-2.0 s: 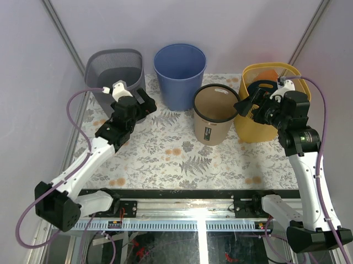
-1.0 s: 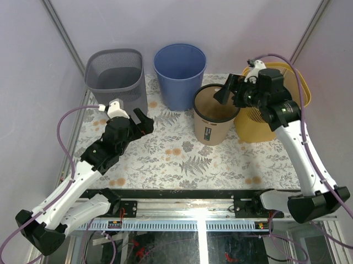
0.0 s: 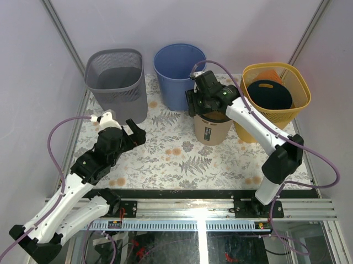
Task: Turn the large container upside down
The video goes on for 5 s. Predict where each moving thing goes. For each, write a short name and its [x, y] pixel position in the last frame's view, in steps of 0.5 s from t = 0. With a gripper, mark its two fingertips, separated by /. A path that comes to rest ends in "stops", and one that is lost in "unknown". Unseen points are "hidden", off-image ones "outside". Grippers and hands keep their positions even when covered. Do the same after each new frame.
tan bin with black rim: [215, 114] [205, 114] [178, 125] [166, 132] [163, 137] [163, 135] [162, 133] [158, 128] [155, 122] [159, 126] [159, 121]
robot's left gripper: [126, 138]/[145, 131] [122, 142]/[141, 136] [121, 143]/[140, 135] [123, 144]/[140, 136] [128, 146]/[145, 137] [132, 141]/[148, 132] [132, 140]/[148, 131] [132, 140]/[149, 133] [131, 140]/[148, 134] [128, 141]/[145, 135] [126, 141]/[143, 135]
robot's right gripper: [190, 113]/[200, 111] [189, 108]/[190, 108] [171, 114]/[172, 115] [167, 120]/[167, 120] [173, 128]/[181, 129] [183, 124]/[192, 123] [181, 124]/[188, 123] [179, 116]/[185, 116] [182, 110]/[182, 110] [187, 122]/[187, 122] [199, 142]/[199, 142]

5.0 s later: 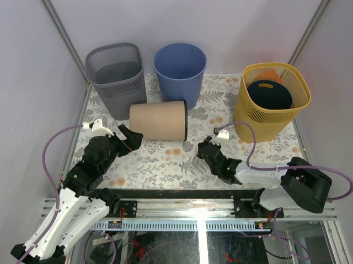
tan bin with black rim: [159, 121] [156, 132] [148, 138] [144, 137] [143, 136] [142, 136] [143, 133] [146, 133] [159, 128] [169, 129] [169, 129]
robot's left gripper: [126, 141]/[142, 135] [126, 143]/[143, 137] [129, 146]/[147, 139] [132, 147]/[149, 141] [133, 145]/[151, 139] [131, 144]/[149, 137] [127, 142]/[145, 136] [124, 142]/[142, 135] [121, 139]/[139, 132] [119, 138]/[137, 131] [120, 135]/[138, 127]
robot's right gripper: [199, 143]/[199, 143] [190, 136]/[195, 136] [175, 127]/[181, 127] [164, 119]/[172, 119] [162, 122]/[167, 121] [162, 121]/[164, 121] [164, 112]/[166, 112] [174, 116]/[176, 117] [193, 128]/[194, 128] [196, 136]/[196, 136] [196, 128]/[203, 130]

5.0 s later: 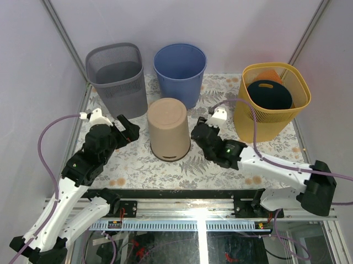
tan bin with black rim: [169, 129] [169, 131] [166, 130] [133, 133] [111, 133] [105, 133] stops
large blue bucket: [180, 76] [180, 76] [180, 76] [180, 76] [180, 76] [180, 76] [180, 76] [181, 75] [188, 74] [183, 100] [176, 113]
robot's left gripper: [120, 134]/[138, 127] [118, 117]/[137, 108] [116, 107]/[136, 98] [106, 107]/[126, 96] [98, 111]/[118, 100] [101, 115]/[122, 104] [107, 116]/[128, 106] [104, 120]/[125, 111] [98, 127]/[119, 118] [101, 126]/[122, 117] [109, 129]/[129, 120]
robot's right gripper: [196, 127]/[204, 128] [206, 108]/[215, 109] [188, 118]/[195, 119] [155, 139]/[162, 139] [125, 134]/[131, 133] [151, 91]/[159, 90] [159, 77]/[167, 74] [161, 76]/[169, 72] [164, 74]/[164, 74] [170, 80]/[170, 80] [177, 94]/[177, 94]

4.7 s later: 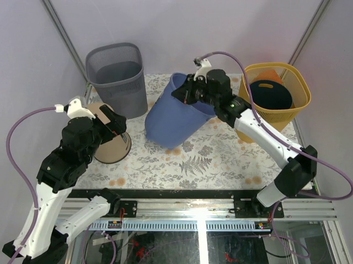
large blue bucket: [180, 111] [172, 116] [164, 121] [168, 115] [163, 115] [163, 116] [163, 117] [164, 119] [169, 120] [177, 121] [182, 122]
robot's left gripper: [104, 126]/[125, 117] [113, 135]/[132, 126] [119, 141]/[137, 132] [120, 141]/[139, 132] [120, 141]/[139, 133] [120, 141]/[139, 133] [118, 140]/[138, 134] [117, 144]/[136, 137] [116, 142]/[135, 136] stops
robot's right gripper: [173, 93]/[173, 93] [176, 97]/[177, 97] [182, 107]/[186, 108] [183, 96]/[189, 96] [181, 97]/[188, 97] [183, 93]/[194, 92] [184, 89]/[188, 88] [187, 93]/[188, 93] [202, 105]/[202, 105] [214, 114]/[215, 115] [222, 123]/[222, 123]

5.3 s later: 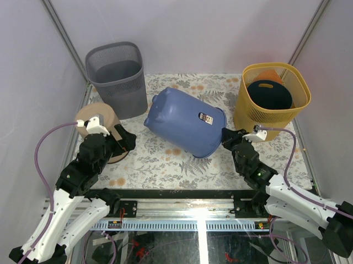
large blue bucket: [186, 122] [190, 125] [191, 126] [192, 125] [185, 118] [183, 116] [183, 116] [181, 112] [178, 103] [176, 80] [176, 80]
robot's left gripper: [116, 141]/[135, 135] [118, 140]/[137, 134] [119, 140]/[138, 134] [119, 140]/[138, 134] [121, 139]/[140, 133] [122, 125]/[141, 118] [134, 127]/[153, 122] [129, 110]/[149, 105] [117, 107]/[138, 100] [107, 102]/[128, 93] [120, 75]/[140, 67]
robot's right gripper: [225, 129]/[225, 129] [229, 137]/[229, 137] [226, 144]/[227, 144] [211, 146]/[211, 146] [202, 134]/[202, 134] [209, 94]/[215, 95] [200, 112]/[206, 111] [190, 135]/[195, 134] [173, 120]/[179, 120] [171, 95]/[178, 94] [174, 100]/[181, 99]

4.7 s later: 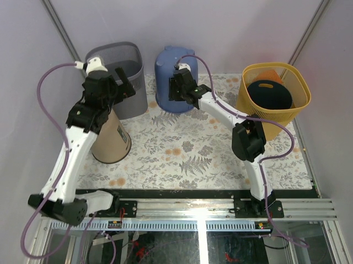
large blue bucket: [176, 80] [176, 80] [176, 80] [176, 80] [176, 80] [184, 81] [190, 82] [192, 83] [192, 83] [192, 81] [193, 78]
gray mesh basket: [117, 79] [117, 79] [117, 79] [116, 80] [116, 85] [133, 93] [151, 101] [162, 108] [164, 109] [166, 107] [168, 103]
robot's left gripper: [109, 94]/[130, 85] [123, 71]/[143, 64] [130, 66]/[145, 61] [137, 62]/[138, 62] [137, 70]/[137, 70] [150, 78]/[150, 78] [169, 93]/[170, 94] [181, 110]/[184, 111] [166, 101]/[183, 103] [128, 82]/[146, 78] [135, 85]/[143, 84]
robot's right gripper: [170, 96]/[177, 96] [176, 99]/[183, 99] [182, 107]/[189, 106] [183, 104]/[191, 104] [182, 95]/[189, 95] [182, 95]/[189, 95] [193, 96]/[200, 96] [206, 105]/[213, 106] [209, 107]/[217, 108] [207, 103]/[215, 104] [207, 102]/[215, 103]

